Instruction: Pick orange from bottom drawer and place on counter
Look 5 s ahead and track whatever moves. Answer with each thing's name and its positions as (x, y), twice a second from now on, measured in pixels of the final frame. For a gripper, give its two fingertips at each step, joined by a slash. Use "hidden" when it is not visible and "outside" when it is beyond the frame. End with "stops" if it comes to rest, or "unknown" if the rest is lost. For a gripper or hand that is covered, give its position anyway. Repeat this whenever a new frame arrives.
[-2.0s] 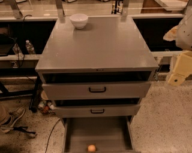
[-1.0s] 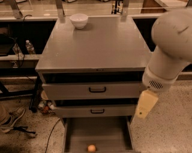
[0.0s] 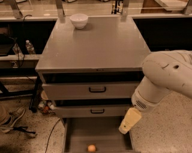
robot gripper with yellow fingers: (121, 132)/(132, 100) (112, 132)/(125, 106) (103, 132)/(117, 112) (96, 131)/(112, 116) (94, 132)/(114, 123) (88, 135)/(113, 130) (84, 137)/(111, 136) (82, 138)/(107, 139) (80, 141)/(106, 141) (81, 141)/(106, 142) (81, 142)/(105, 144)

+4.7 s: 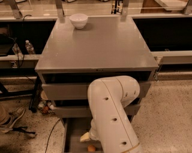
orange: (92, 149) (92, 149) (92, 149) (92, 149) (92, 149) (92, 149) (92, 149) (91, 149) (93, 147) (95, 144) (97, 140)
robot gripper with yellow fingers: (81, 141)/(106, 143) (81, 142)/(105, 144) (81, 144)/(105, 146) (80, 146)/(104, 147) (80, 147)/(103, 148) (80, 147)/(101, 149) (81, 149)/(101, 149) (85, 149)/(98, 149) (88, 148)/(98, 148) (90, 145)/(100, 145) (92, 141)/(100, 140)

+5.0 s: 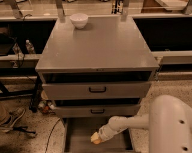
orange: (97, 140) (100, 139) (103, 139) (109, 136) (115, 133) (115, 132) (115, 132) (113, 126) (111, 123) (111, 119) (114, 113)
robot gripper with yellow fingers: (92, 141)/(100, 140) (95, 139)/(102, 138) (98, 140)/(105, 137) (103, 138)/(108, 134) (109, 135)/(111, 131) (109, 135)/(111, 131) (109, 134)/(112, 130) (107, 129)/(110, 124) (105, 127)/(109, 119) (105, 124)/(110, 114) (107, 119)/(112, 108)

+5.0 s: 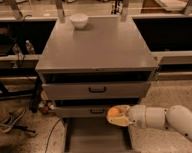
orange: (114, 113) (116, 106) (116, 95) (114, 82) (111, 68) (108, 57) (102, 49) (96, 48) (89, 47) (88, 47) (87, 47)
robot gripper with yellow fingers: (107, 119)/(112, 108) (109, 112)/(115, 100) (109, 101)/(115, 89) (107, 88)/(114, 76) (104, 73)/(112, 62) (100, 61)/(108, 51) (95, 53)/(104, 44) (89, 51)/(97, 43) (83, 50)/(91, 42) (82, 50)/(90, 43) (81, 50)/(89, 43)

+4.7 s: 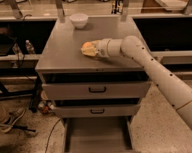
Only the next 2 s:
robot gripper with yellow fingers: (81, 50)/(89, 43) (80, 50)/(89, 43) (78, 54)/(92, 41) (77, 57)/(97, 39) (79, 56)/(100, 39)

